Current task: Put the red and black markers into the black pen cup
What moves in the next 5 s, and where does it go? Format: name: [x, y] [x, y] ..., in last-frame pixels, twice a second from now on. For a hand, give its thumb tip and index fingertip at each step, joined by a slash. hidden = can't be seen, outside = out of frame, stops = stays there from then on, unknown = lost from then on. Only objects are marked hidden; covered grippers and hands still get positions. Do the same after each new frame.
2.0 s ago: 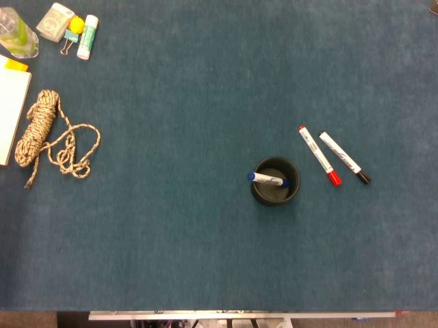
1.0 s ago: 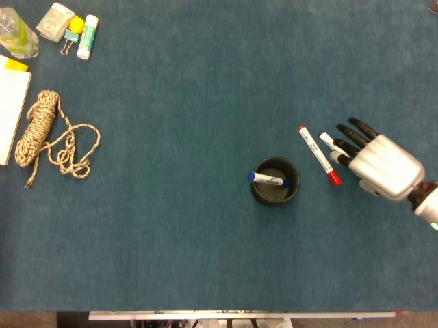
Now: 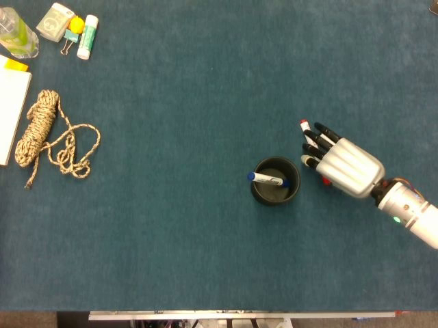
red-capped marker: [315, 152] [307, 150] [316, 150] [324, 148] [307, 144] [282, 161] [280, 178] [277, 189] stops
black-capped marker: [345, 158] hidden hidden [371, 148] hidden [372, 146] stops
five-fingered robot hand: [326, 171]/[304, 160] [313, 164]/[299, 158] [315, 164]/[304, 158] [318, 162]/[309, 155] [305, 155]/[297, 147] [286, 169]/[275, 159] [288, 183]/[276, 165] [313, 181]/[286, 126] [379, 160]/[339, 118] [397, 168]/[355, 133] [386, 167]/[346, 132]

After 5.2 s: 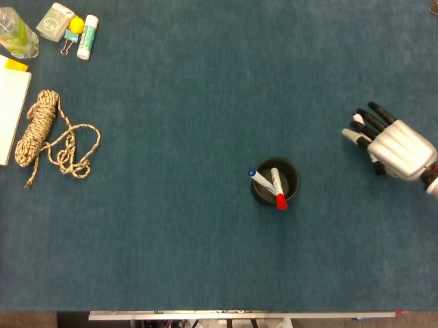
black-capped marker: [369, 144] [354, 139] [336, 135] [336, 136] [337, 137] [336, 136] [335, 134] [323, 136] [302, 148] [284, 170] [274, 182]
five-fingered robot hand: [382, 167]/[343, 131] [359, 161]/[319, 123] [332, 155]/[295, 118] [331, 154]/[312, 135] [335, 151]/[326, 144] [333, 152]/[324, 145] [330, 151]/[321, 143] [318, 150]/[312, 141] [298, 162]/[294, 150] [282, 183]/[278, 170] [274, 197]/[258, 151]

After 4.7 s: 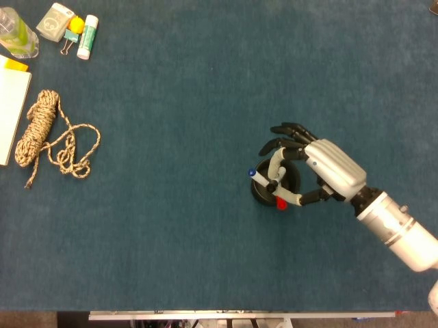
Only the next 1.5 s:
five-fingered robot hand: [275, 190]/[272, 177] [287, 191]/[266, 137] [339, 157]/[319, 113] outside

